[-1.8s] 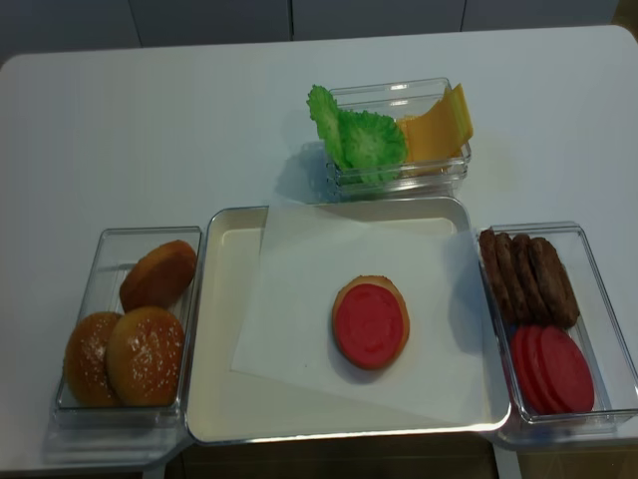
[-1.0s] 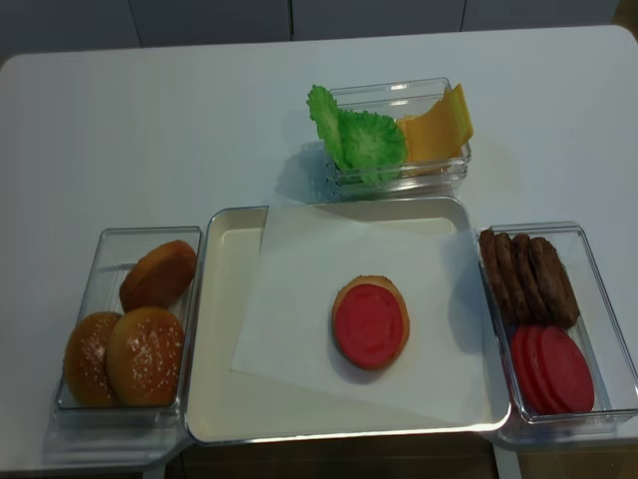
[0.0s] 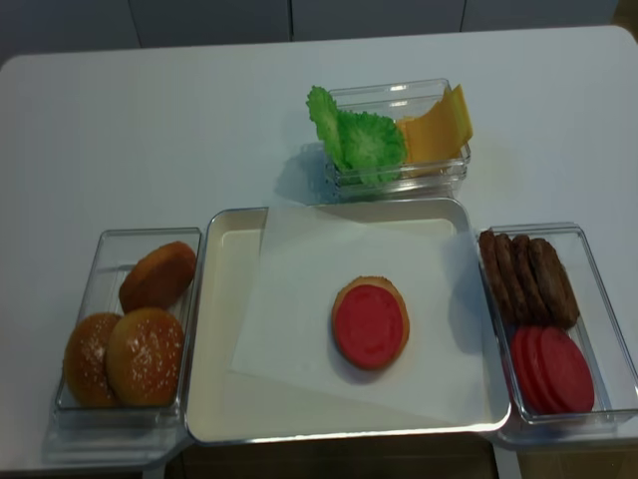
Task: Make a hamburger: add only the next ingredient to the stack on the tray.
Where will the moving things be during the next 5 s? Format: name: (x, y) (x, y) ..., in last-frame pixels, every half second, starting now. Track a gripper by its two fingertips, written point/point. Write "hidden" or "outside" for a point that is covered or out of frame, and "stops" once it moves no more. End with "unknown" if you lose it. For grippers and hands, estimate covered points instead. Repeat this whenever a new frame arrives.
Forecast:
black robot gripper: outside (626, 381)/(636, 379) (582, 291)/(621, 288) (525, 254)/(575, 247) (475, 273)/(521, 260) (474, 280)/(519, 266) (482, 278)/(509, 269) (487, 272)/(506, 266) (488, 265)/(506, 260) (483, 265)/(511, 257) (478, 274)/(513, 262)

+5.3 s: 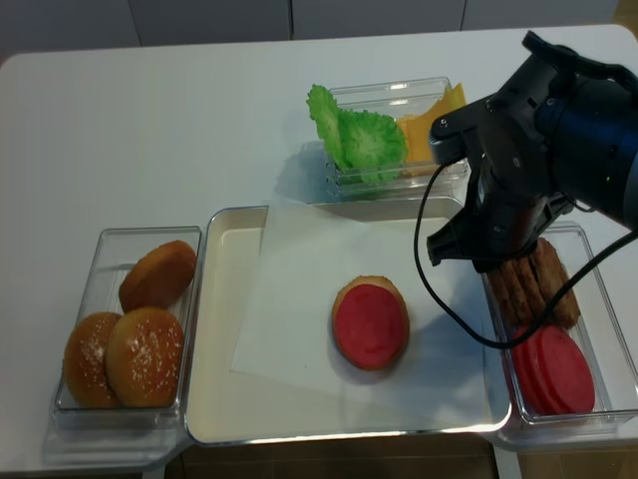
brown burger patty: (496, 278) (499, 276) (502, 270) (506, 252) (497, 213) (446, 237) (399, 270) (394, 281) (395, 283) (395, 285) (392, 289)
black robot gripper: (483, 272)/(501, 266) (488, 265)/(504, 260) (495, 251)/(511, 247) (514, 231)/(530, 228) (511, 195)/(528, 193) (461, 217)/(478, 215) (404, 253)/(420, 249) (392, 270)/(407, 265) (390, 273)/(405, 268) (387, 276)/(402, 271) (379, 284)/(397, 277)

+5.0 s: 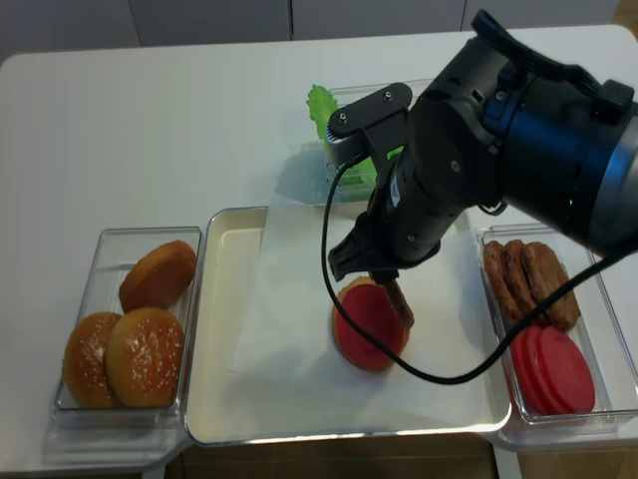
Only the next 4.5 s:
brown burger patty: (393, 288) (388, 296) (376, 305) (364, 315) (359, 319) stops
black robot gripper: (380, 283)/(396, 277) (377, 291)/(408, 277) (403, 269)/(439, 255) (430, 248)/(471, 234) (496, 236)/(541, 227) (583, 278)/(617, 277) outside outside outside outside

